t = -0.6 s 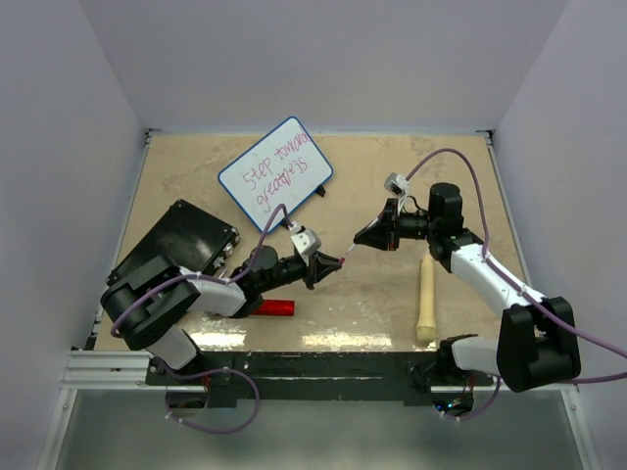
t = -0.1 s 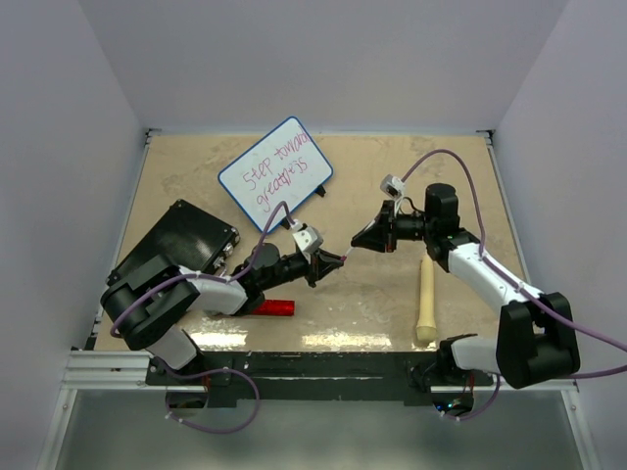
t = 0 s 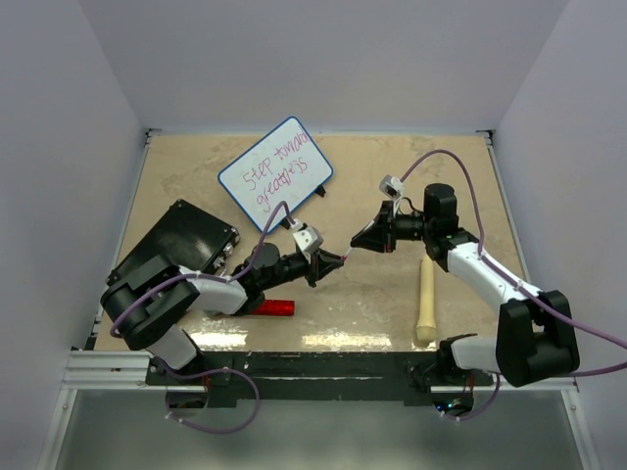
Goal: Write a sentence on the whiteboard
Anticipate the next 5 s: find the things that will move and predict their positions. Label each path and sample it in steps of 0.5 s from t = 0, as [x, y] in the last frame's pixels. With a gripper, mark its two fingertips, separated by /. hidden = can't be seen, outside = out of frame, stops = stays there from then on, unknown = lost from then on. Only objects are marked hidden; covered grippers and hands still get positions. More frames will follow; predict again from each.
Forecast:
white marker pen: [359, 238] [356, 231] [354, 223] [348, 219] [346, 224] [347, 243] [349, 251] [350, 254] stops
magenta marker cap: [342, 259] [343, 250] [344, 241] [339, 236] [339, 242] [342, 263] [342, 271] stops
robot's left gripper: [342, 260]/[342, 261] [345, 256]/[346, 256] [348, 241]/[348, 242] [341, 236]/[341, 237] [341, 234]/[341, 234] [344, 262]/[344, 262] [335, 263]/[343, 269] [298, 206]/[324, 223] [242, 188]/[276, 205] [207, 207]/[245, 221] [207, 208]/[245, 223]
robot's right gripper: [351, 241]/[352, 239] [346, 246]/[347, 244] [343, 233]/[344, 231] [335, 231]/[336, 228] [334, 226]/[335, 224] [355, 244]/[362, 223] [373, 232]/[385, 206] [391, 215]/[416, 190] [416, 181]/[453, 165] [420, 199]/[456, 185] [415, 205]/[447, 189]

